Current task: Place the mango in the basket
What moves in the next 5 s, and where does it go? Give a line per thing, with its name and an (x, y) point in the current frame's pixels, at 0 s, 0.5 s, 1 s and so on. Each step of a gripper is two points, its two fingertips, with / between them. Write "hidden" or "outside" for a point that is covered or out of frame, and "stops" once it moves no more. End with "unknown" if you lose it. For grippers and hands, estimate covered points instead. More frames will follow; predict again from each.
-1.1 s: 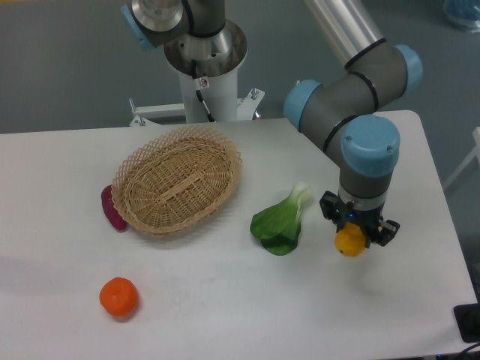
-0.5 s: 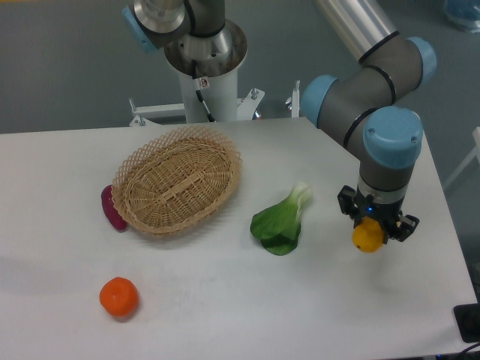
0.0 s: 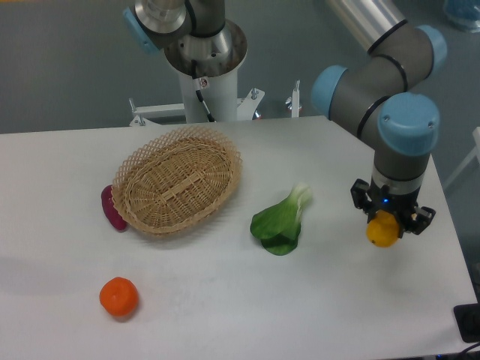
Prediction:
yellow mango: (385, 223) (393, 217) (396, 214) (395, 215) (386, 219) (357, 231) (315, 231) (269, 217) (229, 204) (201, 199) (189, 197)
gripper: (399, 235)/(372, 222) (410, 224)/(383, 212) (411, 224)/(384, 212) (411, 223)/(384, 212) (404, 226)/(377, 214) (368, 243)/(343, 229) (328, 247)/(304, 233) (268, 232)/(247, 217) (233, 213)/(214, 198) (201, 213)/(184, 198) (184, 207)/(168, 191)

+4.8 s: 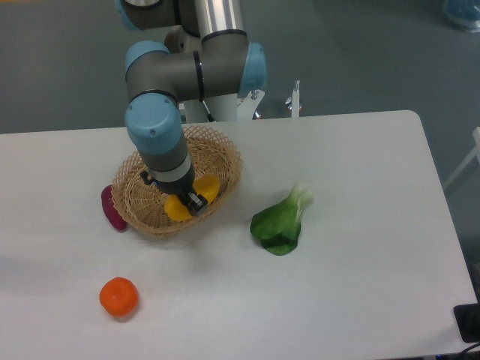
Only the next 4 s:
gripper: (193, 211)/(177, 195) (182, 201)/(166, 185) (180, 199)/(160, 176) (192, 194)/(165, 169) (263, 209)/(229, 186) (306, 220)/(267, 200) (314, 218)/(275, 197) (350, 216)/(310, 196) (373, 229)/(334, 206)

